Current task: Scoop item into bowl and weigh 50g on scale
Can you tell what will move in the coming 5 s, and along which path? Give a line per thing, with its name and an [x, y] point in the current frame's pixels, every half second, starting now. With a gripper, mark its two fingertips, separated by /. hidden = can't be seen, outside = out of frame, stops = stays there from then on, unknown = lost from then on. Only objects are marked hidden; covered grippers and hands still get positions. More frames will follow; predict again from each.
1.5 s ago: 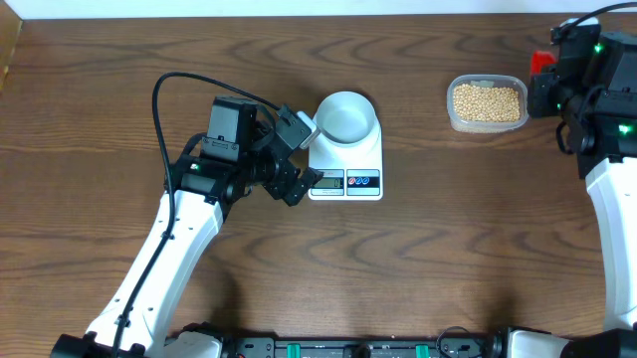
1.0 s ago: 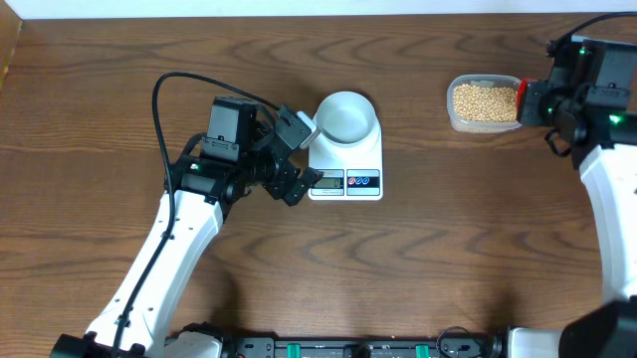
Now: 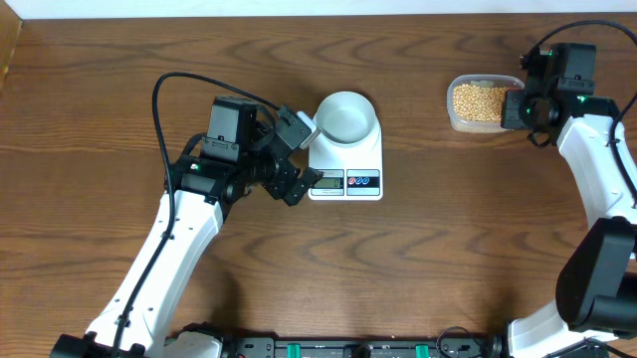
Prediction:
red measuring scoop: [511, 101] [508, 100] [506, 99] [503, 99] [499, 100] [494, 103] [492, 105] [494, 107] [498, 104] [499, 96] [497, 88]
robot's right gripper: [515, 107]/[515, 107] [512, 107]/[512, 107] [507, 110]/[507, 110] [498, 113]/[498, 113] [492, 113]/[492, 113] [487, 110]/[487, 110] [491, 112]/[491, 112] [498, 115]/[498, 115] [505, 111]/[505, 111] [510, 103]/[510, 103] [511, 96]/[511, 96]

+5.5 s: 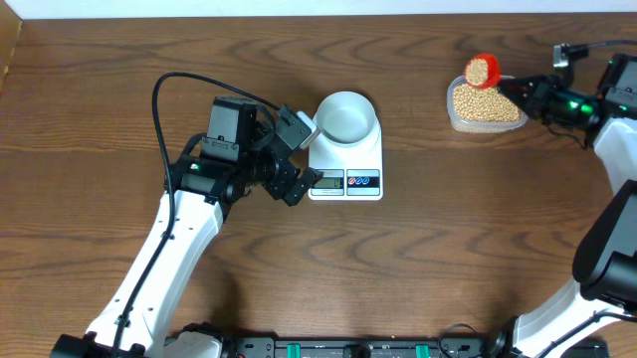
red measuring scoop: [487, 74] [445, 74] [403, 75] [373, 79] [363, 86] [353, 93] [351, 97] [353, 98] [358, 99] [360, 97] [357, 101]
robot's right gripper: [499, 83]/[499, 83] [445, 71]/[445, 71] [405, 80]/[405, 80] [382, 90]/[382, 90] [363, 101]/[363, 101] [357, 103]/[357, 103] [364, 103]/[364, 103] [364, 105]/[364, 105] [367, 109]/[367, 109] [367, 104]/[367, 104] [366, 110]/[366, 110]

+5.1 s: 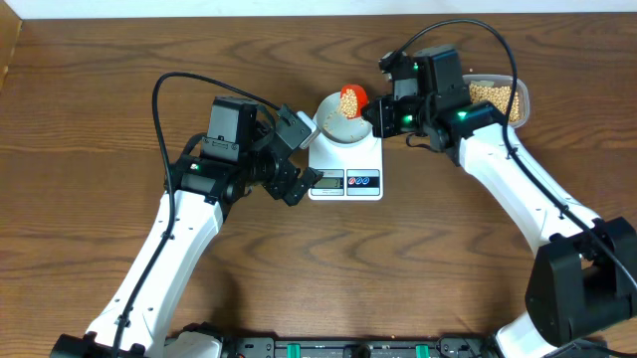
robot's right gripper: [364, 111]/[364, 111] [359, 117]/[359, 117] [360, 117]/[360, 117] [363, 116]/[363, 116] [360, 110]/[360, 110] [439, 88]/[439, 88] [517, 109]/[517, 109] [514, 114]/[514, 114] [502, 113]/[502, 113] [490, 115]/[490, 115] [478, 114]/[478, 114]

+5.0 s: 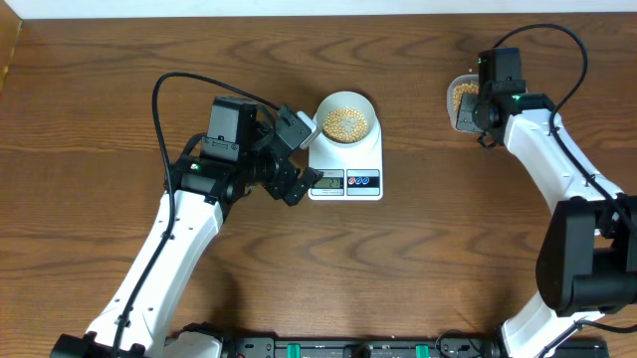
red measuring scoop: hidden hidden [489, 98] [493, 95] [495, 88] [490, 78] [472, 70] [437, 69] [391, 76] [372, 85] [360, 93]
robot's right gripper: [478, 114]/[478, 114] [482, 110]/[482, 110] [489, 104]/[489, 104] [499, 100]/[499, 100] [500, 95]/[500, 95] [503, 88]/[503, 88] [494, 83]/[494, 83] [447, 79]/[447, 79] [402, 86]/[402, 86] [382, 95]/[382, 95] [374, 102]/[374, 102]

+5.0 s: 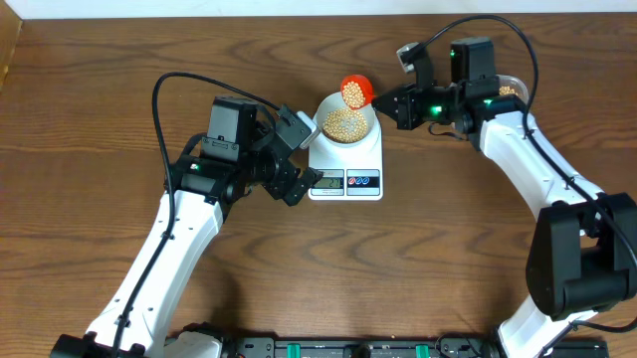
red measuring scoop: [360, 93] [351, 98] [354, 96] [354, 96] [354, 96] [354, 96] [349, 97] [343, 99] [347, 87] [370, 53] hidden
robot's right gripper: [374, 102]/[374, 102] [362, 108]/[362, 108] [365, 106]/[365, 106] [365, 106]/[365, 106] [365, 106]/[365, 106] [365, 106]/[365, 106] [362, 108]/[362, 108] [358, 110]/[358, 110] [353, 106]/[353, 106] [417, 64]/[417, 64] [493, 95]/[493, 95]

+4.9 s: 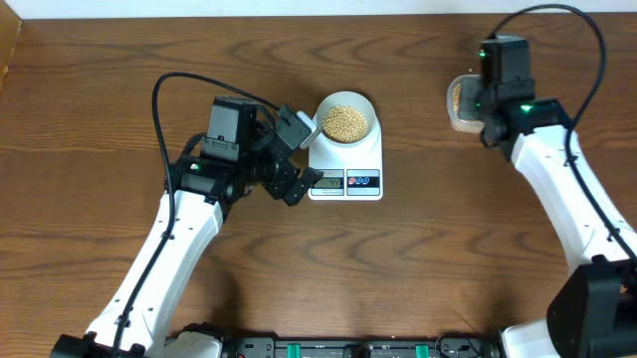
red measuring scoop: hidden hidden hidden hidden [494, 96] [484, 99] [484, 99] [489, 95] [490, 88] [478, 75] [468, 74]
robot's right gripper: [486, 93]/[486, 93] [488, 105]/[488, 105] [476, 108]/[476, 108] [487, 103]/[487, 103] [497, 104]/[497, 104] [486, 108]/[486, 108] [485, 105]/[485, 105] [495, 101]/[495, 101] [497, 97]/[497, 97] [491, 85]/[491, 85] [480, 85]/[480, 85]

